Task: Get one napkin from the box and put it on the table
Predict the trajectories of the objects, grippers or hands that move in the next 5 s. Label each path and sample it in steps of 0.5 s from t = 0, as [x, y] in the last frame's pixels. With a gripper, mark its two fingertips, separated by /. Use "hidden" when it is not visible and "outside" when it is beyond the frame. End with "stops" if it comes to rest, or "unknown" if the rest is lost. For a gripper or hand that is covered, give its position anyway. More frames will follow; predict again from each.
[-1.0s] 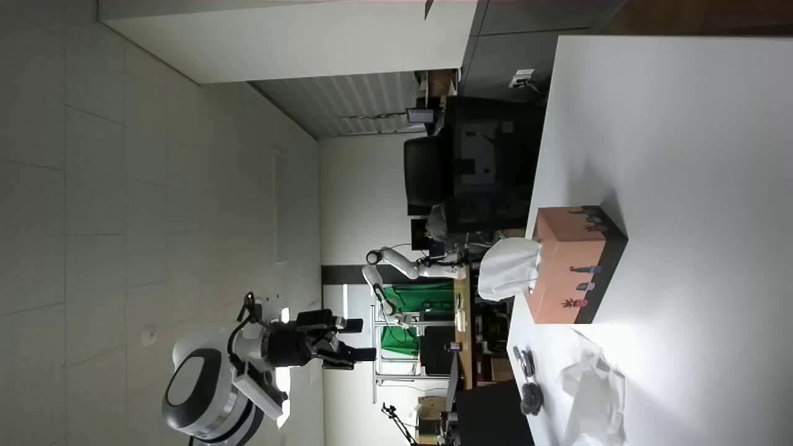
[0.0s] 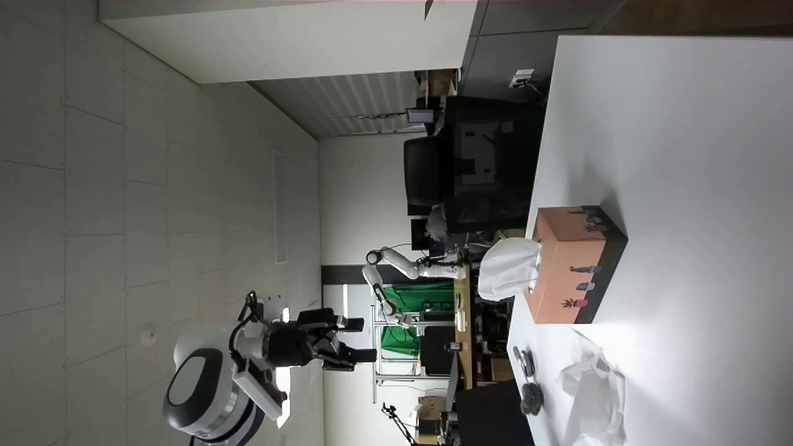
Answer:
white napkin: [511, 269] [511, 269] [511, 269] [511, 269] [511, 269] [511, 269] [511, 269] [511, 269] [509, 267] [499, 272] [491, 297]
black robot gripper: [363, 325]/[377, 354] [400, 290]/[409, 336] [430, 274]/[433, 320] [459, 259]/[455, 305] [460, 259]/[456, 304] [464, 260]/[465, 298] [478, 262]/[483, 294] [495, 273]/[501, 289] [497, 281]/[500, 284] [479, 289]/[481, 292] [461, 316]/[463, 319]

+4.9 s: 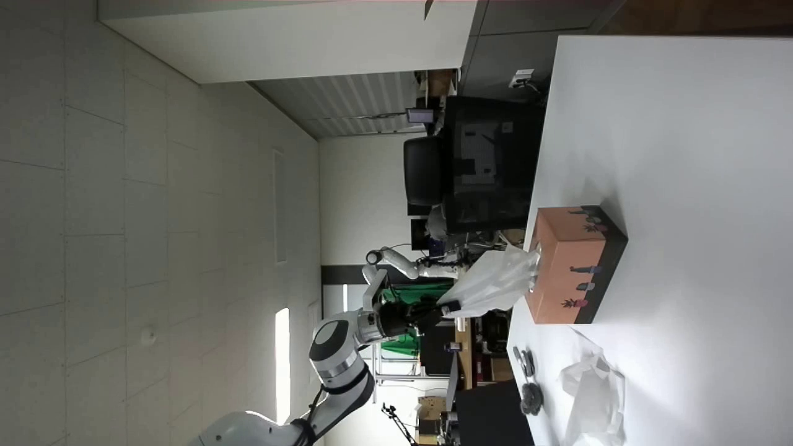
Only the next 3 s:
white napkin: [488, 284] [497, 333] [507, 381] [545, 407] [574, 415] stops
black robot gripper: [458, 304]/[461, 306] [468, 351]/[470, 353] [477, 398]/[479, 400] [519, 427]/[521, 430] outside outside outside

